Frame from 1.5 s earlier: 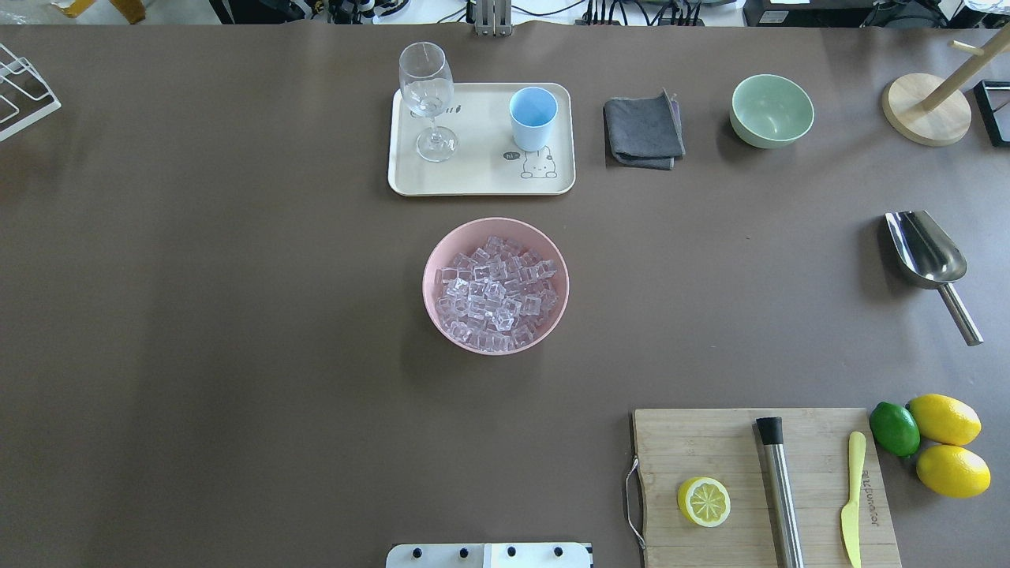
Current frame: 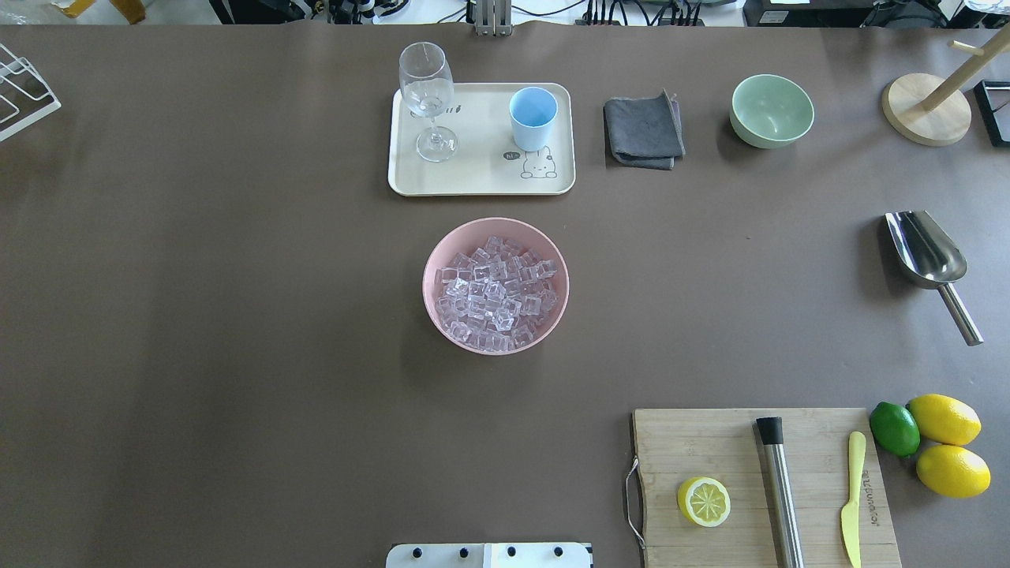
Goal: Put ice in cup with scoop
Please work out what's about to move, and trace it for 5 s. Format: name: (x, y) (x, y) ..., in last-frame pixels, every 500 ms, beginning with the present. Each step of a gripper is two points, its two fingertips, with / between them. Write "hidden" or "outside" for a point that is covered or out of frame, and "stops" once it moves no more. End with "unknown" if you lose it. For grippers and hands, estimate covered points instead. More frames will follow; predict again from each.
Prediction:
metal scoop: (931, 265) (931, 265) (931, 265) (931, 265) (931, 265) (931, 265) (931, 265) (929, 265) (920, 259) (909, 218) (901, 206)
robot's left gripper: outside outside outside outside (45, 250)/(81, 275) (272, 311)/(283, 360) (348, 319)/(357, 378) (370, 296)/(376, 354) (374, 277)/(377, 334) (392, 254)/(389, 309) (410, 253)/(402, 305)
robot's right gripper: outside outside outside (991, 292)/outside (954, 289)/(1005, 283) (935, 306)/(986, 298) (925, 315)/(971, 307) (936, 321)/(952, 319) (932, 317)/(945, 316) (918, 283)/(931, 280) (922, 262)/(934, 257)

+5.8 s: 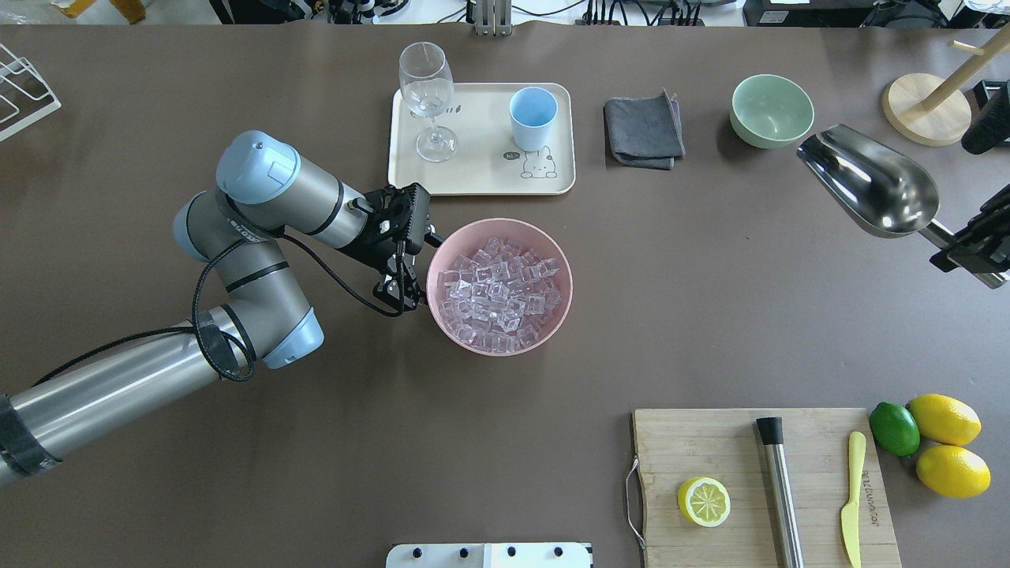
metal scoop: (888, 194) (846, 224) (790, 240) (766, 254) (744, 269) (691, 260) (649, 258) (620, 260) (598, 263) (590, 267) (583, 270)
robot's left gripper: (442, 249)/(433, 302) (451, 263)/(441, 316) (456, 270)/(445, 324) stops
robot's right gripper: (936, 266)/(944, 253) (912, 280)/(916, 264) (859, 276)/(861, 259) (857, 280)/(857, 263) (828, 292)/(826, 275) (767, 258)/(766, 243) (731, 262)/(730, 247) (708, 256)/(707, 241) (684, 258)/(684, 245) (677, 265)/(677, 251) (667, 267)/(667, 253)

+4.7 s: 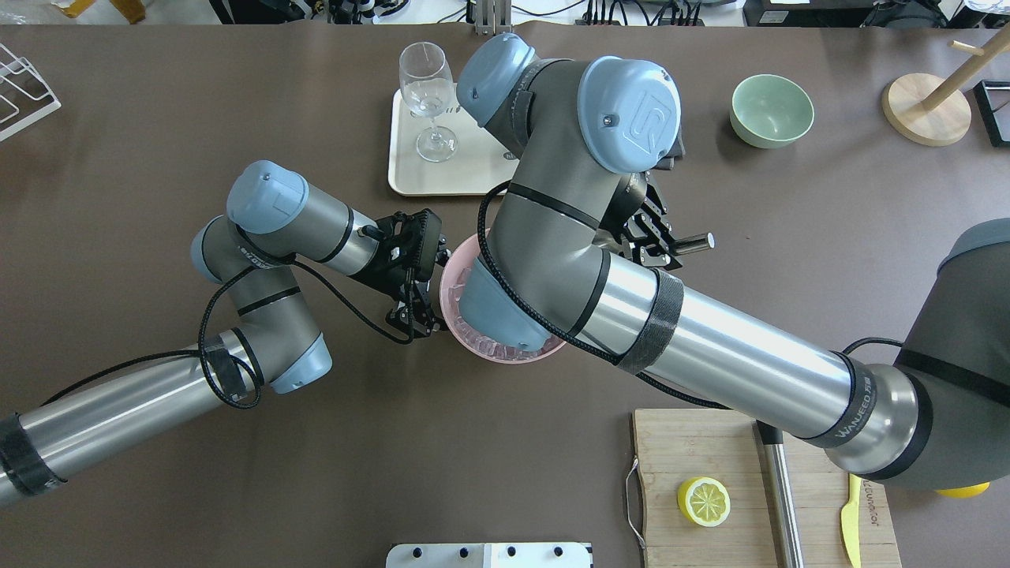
metal scoop: (587, 268) (580, 271) (573, 273) (561, 277) (549, 280) (546, 281) (561, 283) (584, 285) (588, 283) (583, 280) (572, 277)
robot's left gripper: (459, 274)/(449, 328) (459, 274)/(450, 328) (460, 274)/(450, 328) (460, 273)/(450, 327) (460, 273)/(450, 328) (460, 273)/(450, 327) (457, 272)/(447, 326) (444, 272)/(434, 327) (443, 272)/(433, 326) (440, 270)/(431, 324) (444, 254)/(436, 307)
robot's right gripper: (674, 267)/(674, 253) (664, 266)/(664, 253) (660, 273)/(660, 259) (646, 280)/(647, 266) (628, 282)/(630, 268) (620, 284)/(623, 270) (628, 291)/(631, 278) (645, 300)/(648, 286) (640, 301)/(643, 287) (636, 301)/(640, 287) (625, 298)/(629, 284)

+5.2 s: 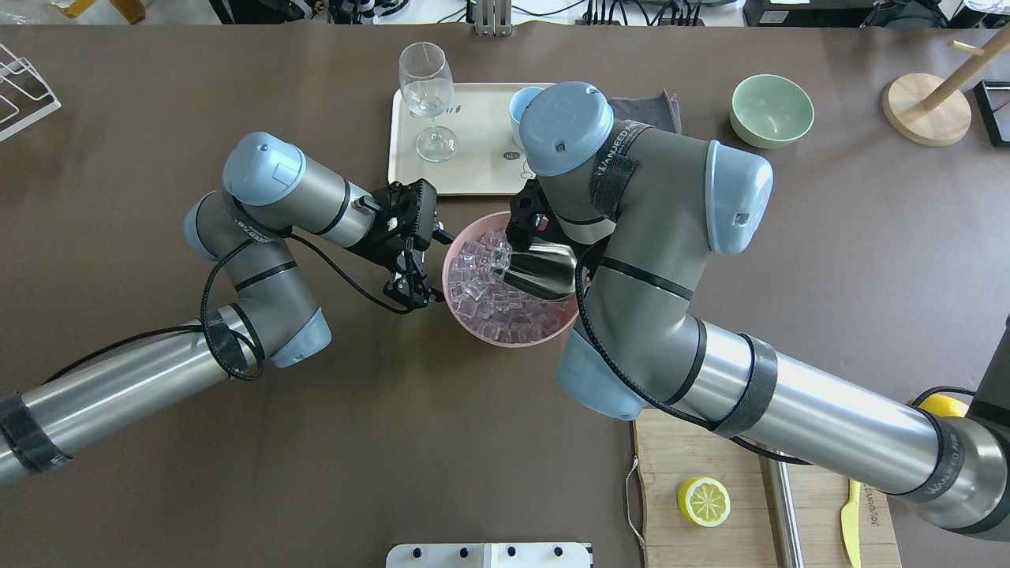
metal scoop: (565, 275) (553, 269) (541, 263) (541, 257) (551, 245) (577, 230) (609, 213) (641, 197) (645, 184) (627, 158) (606, 143)
clear ice cubes: (500, 260) (490, 249) (479, 238) (480, 229) (496, 212) (538, 208) (589, 211) (639, 213) (649, 202) hidden hidden
robot's left gripper: (451, 246)/(444, 299) (453, 245)/(445, 298) (453, 245)/(445, 298) (454, 246)/(446, 299) (451, 248)/(443, 301) (395, 243)/(386, 299) (359, 250)/(353, 305) (349, 245)/(345, 299) (333, 232)/(331, 285) (267, 199)/(273, 249) (199, 174)/(216, 218)
robot's right gripper: (619, 298)/(623, 284) (610, 298)/(615, 284) (597, 299)/(603, 286) (589, 300)/(596, 287) (608, 306)/(616, 293) (607, 280)/(616, 267) (639, 273)/(648, 262) (674, 262)/(684, 254) (684, 242)/(696, 235) (662, 208)/(674, 201) (638, 187)/(651, 181)

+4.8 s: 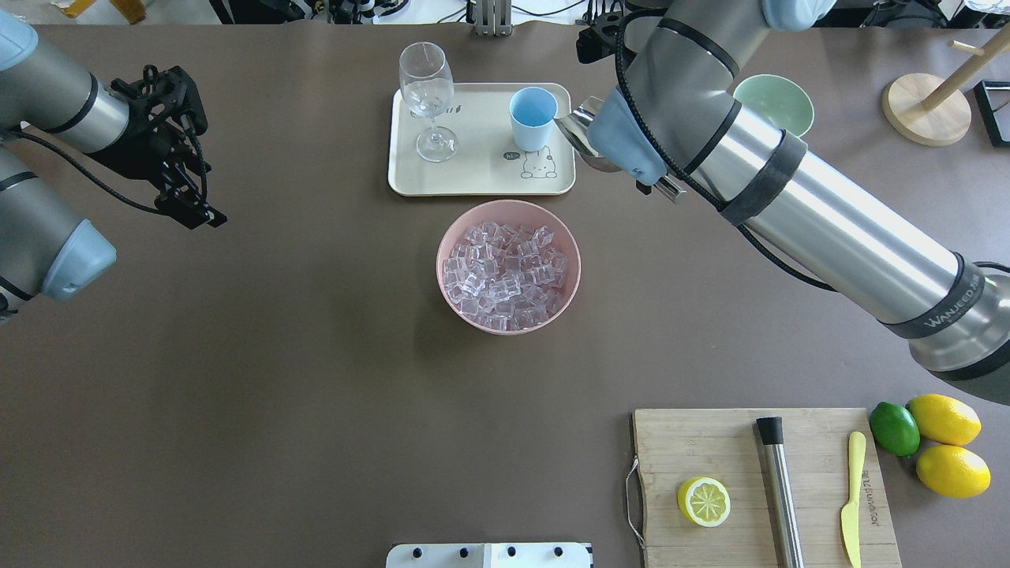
metal scoop: (609, 145) (600, 138) (596, 132) (593, 127) (589, 123) (598, 116) (624, 106) (717, 136) (797, 206) (820, 253) (815, 269)
robot's left gripper: (211, 176)/(223, 223) (176, 171)/(201, 210) (28, 156)/(68, 190) outside outside outside outside outside outside outside outside
robot's right gripper: (644, 193)/(656, 186) (632, 175)/(644, 169) (625, 165)/(638, 159) (615, 157)/(627, 152) (615, 153)/(628, 147) (620, 146)/(633, 139) (656, 135)/(669, 128) (750, 177)/(765, 171) (818, 259)/(834, 257) (832, 307)/(847, 307) (807, 332)/(822, 332)

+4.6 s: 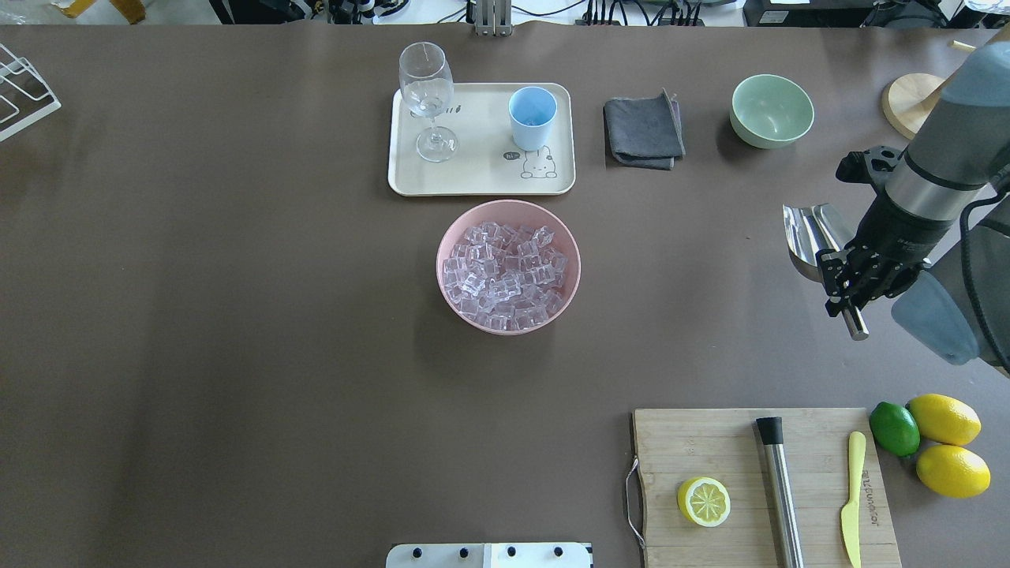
metal scoop: (822, 259) (814, 271) (806, 282) (828, 292) (856, 301) (871, 304) (872, 298) stops
robot's right gripper: (829, 313)/(844, 313) (806, 332)/(820, 333) (809, 338)/(824, 338) (855, 363)/(871, 362) (881, 369)/(896, 368) (885, 358)/(901, 356) (884, 321)/(926, 318) (921, 259)/(982, 265) outside outside outside

